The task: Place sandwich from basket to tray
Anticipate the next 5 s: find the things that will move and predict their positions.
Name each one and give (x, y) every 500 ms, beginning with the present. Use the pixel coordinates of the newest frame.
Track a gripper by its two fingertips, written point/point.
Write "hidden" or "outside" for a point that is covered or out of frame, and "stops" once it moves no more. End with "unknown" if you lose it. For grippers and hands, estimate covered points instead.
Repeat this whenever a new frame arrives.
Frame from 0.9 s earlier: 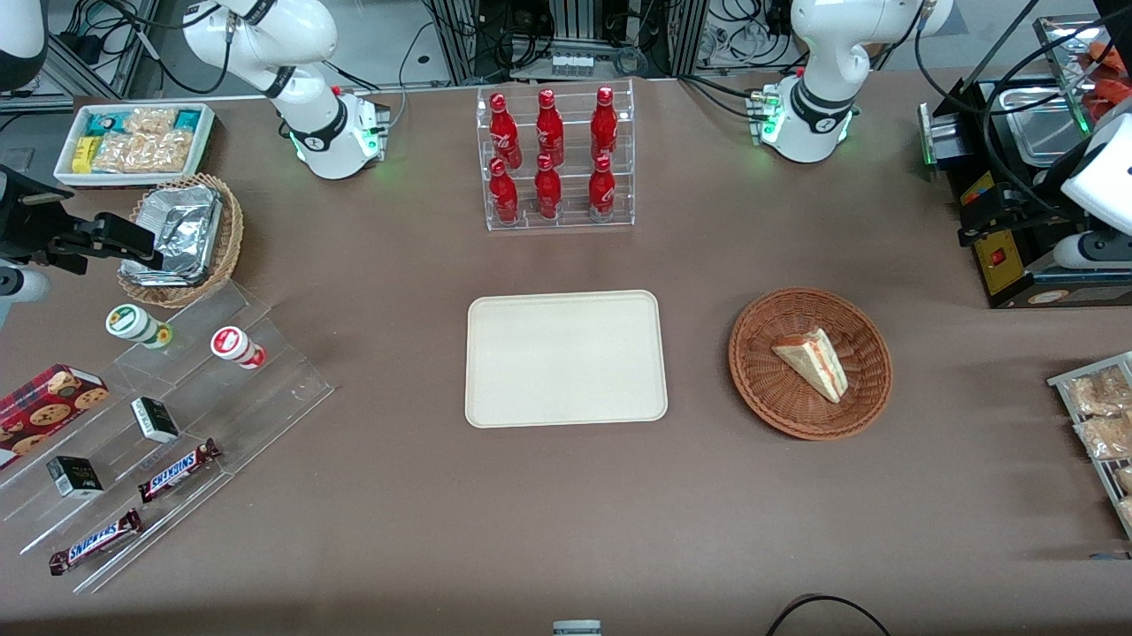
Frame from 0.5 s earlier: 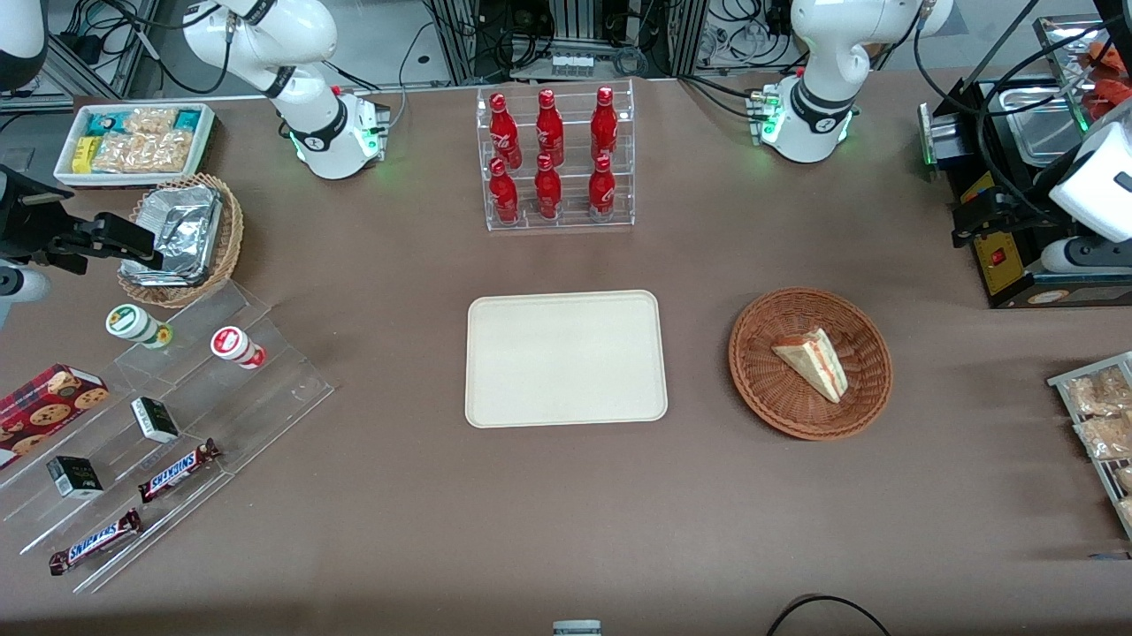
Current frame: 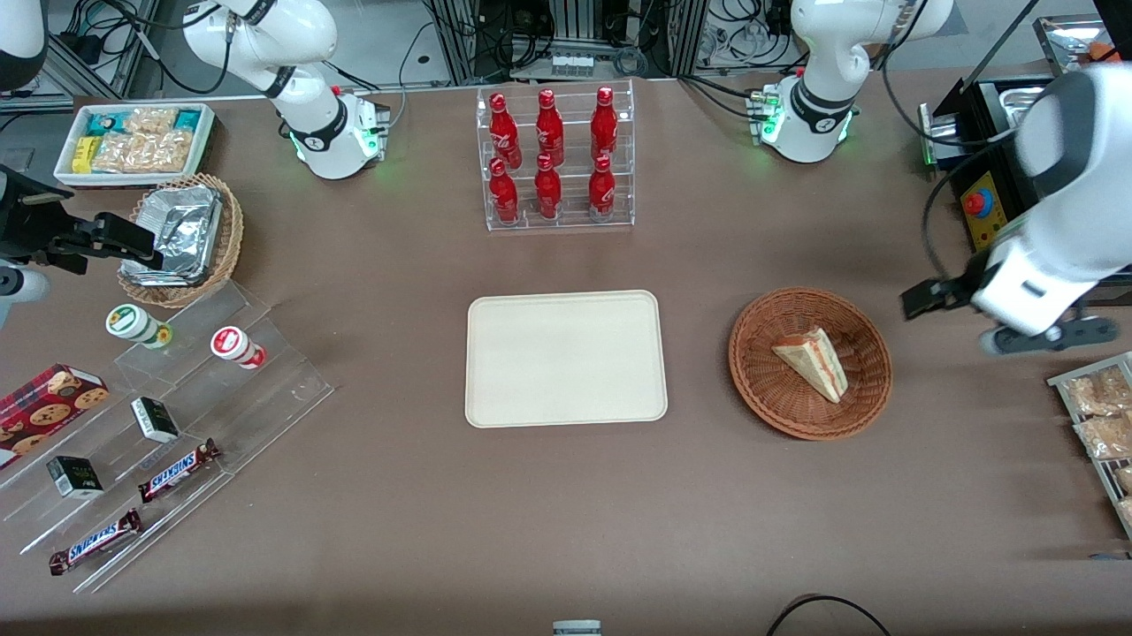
triangular sandwich: (812, 362) (812, 362) (812, 362) (812, 362) (791, 363) (755, 365) (642, 367) (573, 349) (560, 342) stops
right gripper: (999, 327)/(999, 346) (915, 347)/(909, 367) (879, 352)/(869, 370) (845, 355)/(832, 373) (809, 357)/(793, 375) (772, 357)/(754, 376) (656, 367)/(632, 373) (585, 353)/(560, 353) (574, 347)/(547, 348) (639, 339)/(611, 342) (713, 331)/(683, 334)

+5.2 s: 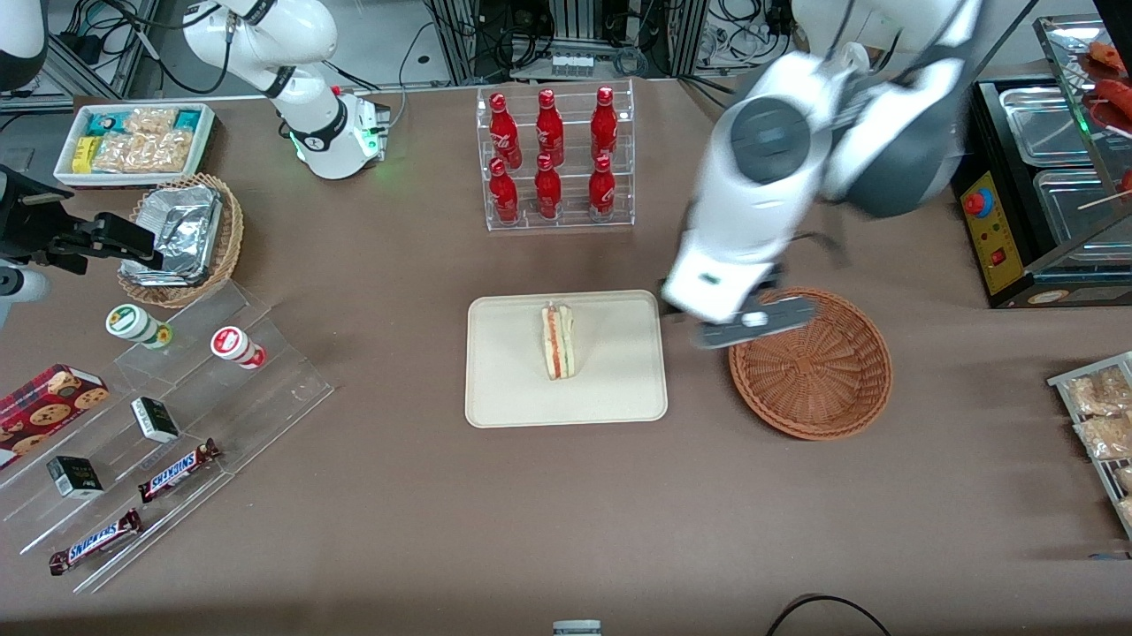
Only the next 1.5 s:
right gripper: (736, 329)/(706, 332) (846, 315)/(823, 323) (957, 301)/(941, 314) (1045, 290)/(1035, 307)

